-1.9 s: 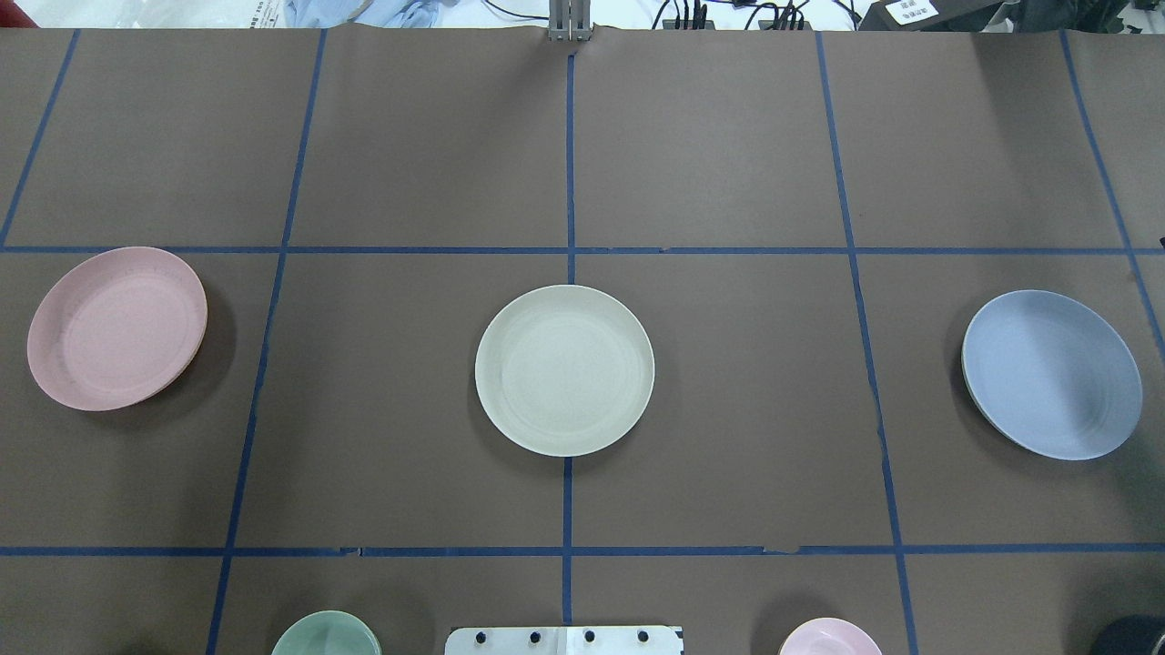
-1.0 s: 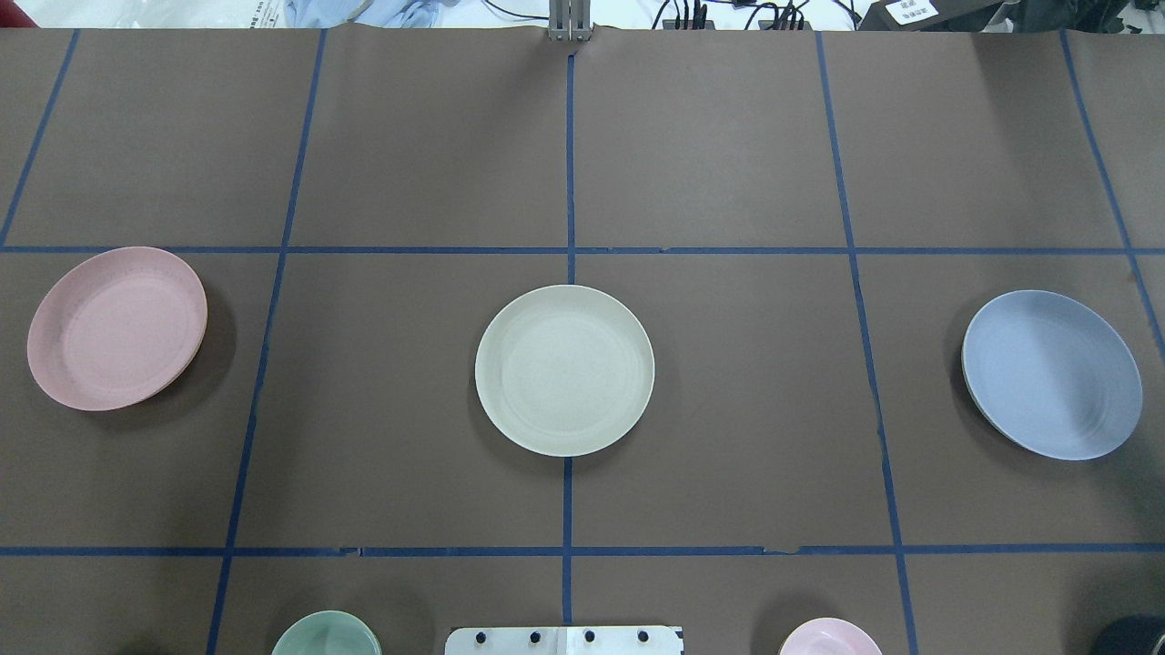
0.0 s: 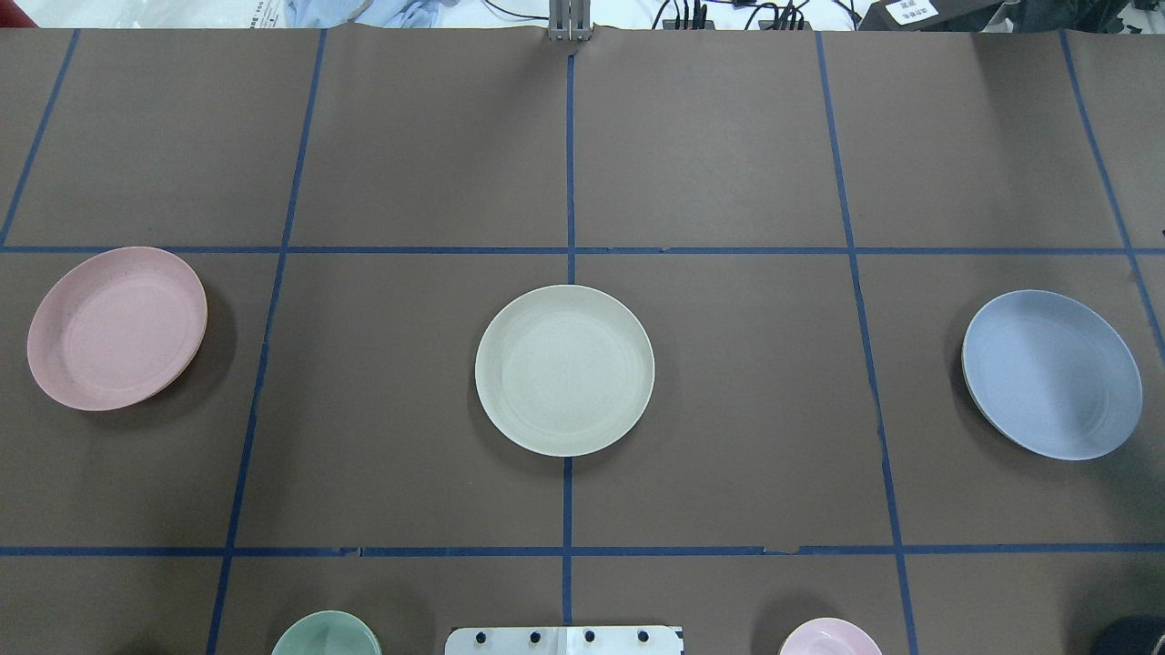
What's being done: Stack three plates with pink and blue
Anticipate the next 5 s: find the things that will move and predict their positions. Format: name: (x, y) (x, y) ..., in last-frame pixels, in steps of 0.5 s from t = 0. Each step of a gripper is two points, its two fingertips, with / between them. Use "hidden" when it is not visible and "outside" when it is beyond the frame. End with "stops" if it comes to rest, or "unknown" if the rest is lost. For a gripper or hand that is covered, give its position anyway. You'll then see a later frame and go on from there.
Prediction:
pink plate: (118, 327) (118, 327) (118, 327) (118, 327) (118, 327) (160, 324) (327, 326) (495, 332) (536, 360) (560, 375) (563, 372)
robot's left gripper: outside outside outside (11, 318)/(63, 327) (30, 330)/(68, 336) (77, 323)/(83, 324) (236, 273)/(238, 273) (414, 337)/(417, 337) (455, 375)/(458, 375) (472, 372)/(477, 372) (444, 367)/(491, 360)
robot's right gripper: outside (1163, 242)/outside (1161, 250)/outside (1154, 261)/outside (1155, 272)/outside (1153, 275)/outside (1151, 276)/outside (1148, 286)/outside (1137, 301)/outside stops

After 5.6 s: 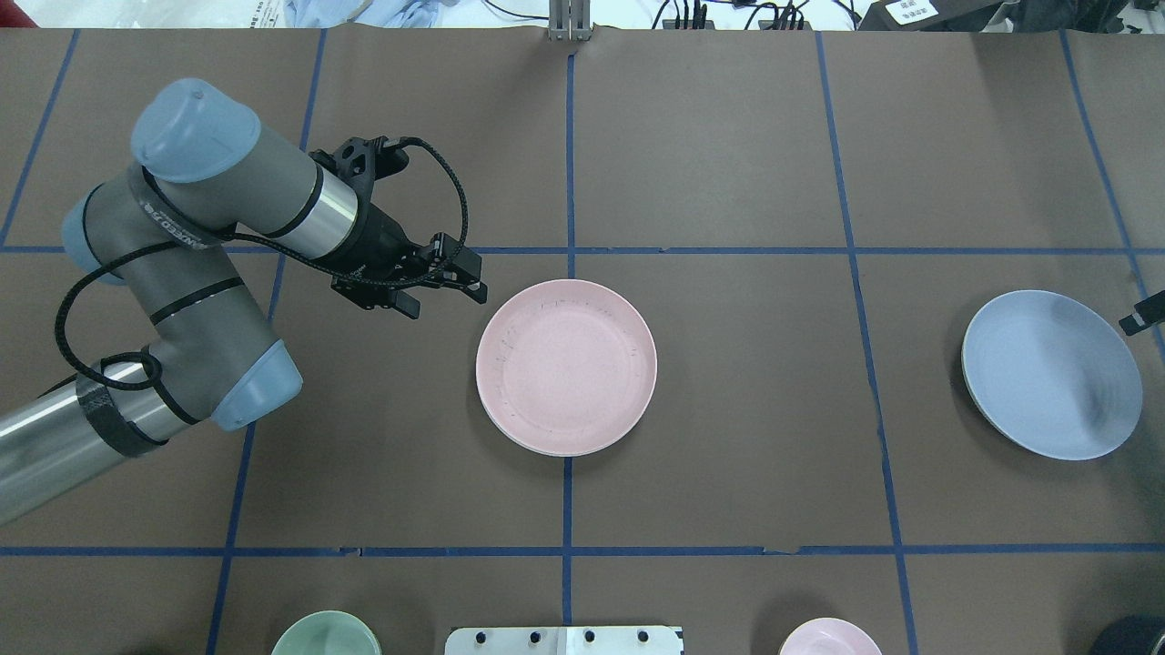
blue plate: (1052, 373) (1052, 373) (1033, 362) (974, 332) (807, 313) (630, 349) (566, 367) stops
robot's left gripper: (421, 309)/(482, 295) (413, 295)/(474, 280) (408, 294)/(469, 279) (367, 278)/(427, 265) (260, 249)/(315, 253) (223, 241)/(278, 248) (218, 243)/(273, 250) (216, 244)/(271, 250) (200, 249)/(256, 255) (64, 226)/(119, 245) outside
robot's right gripper: (1124, 330)/outside (1095, 350)/(1142, 339) (1096, 342)/(1103, 341) (1065, 317)/(1068, 317) (899, 308)/(902, 309) (685, 368)/(688, 369) (655, 381)/(658, 382) (656, 367)/(661, 369) (665, 332)/(712, 348) (885, 268)/(949, 276) (1159, 241)/outside

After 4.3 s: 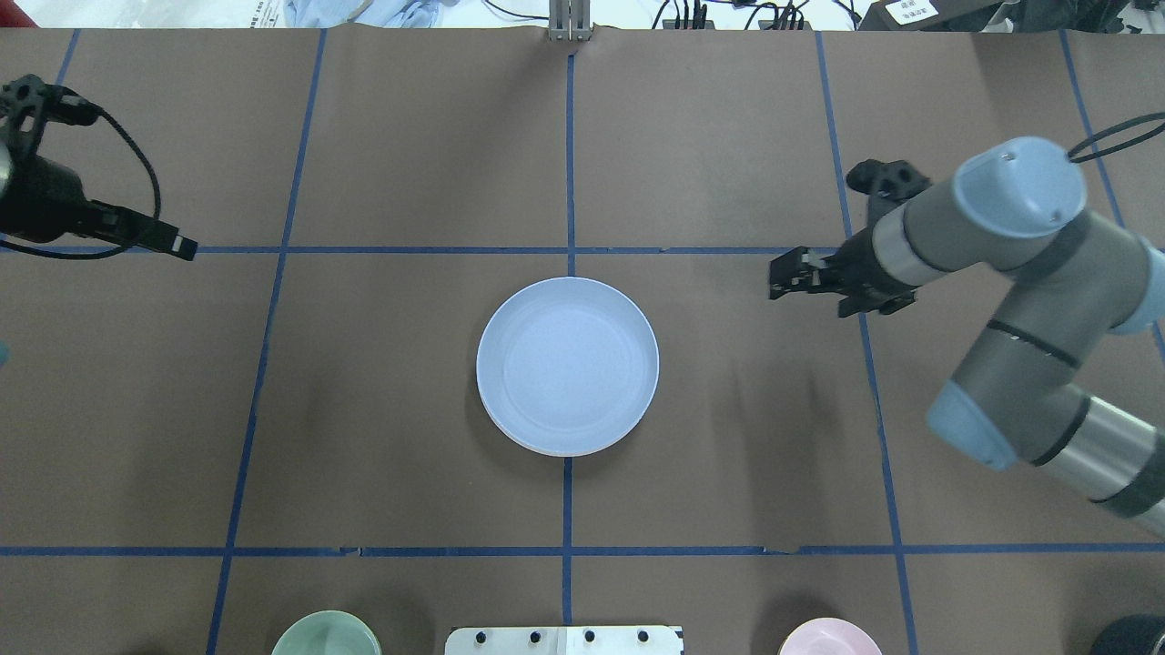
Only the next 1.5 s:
robot's left gripper: (140, 239)/(195, 252) outside outside outside
robot's right gripper: (769, 293)/(831, 310) (1056, 247)/(1119, 246) outside outside

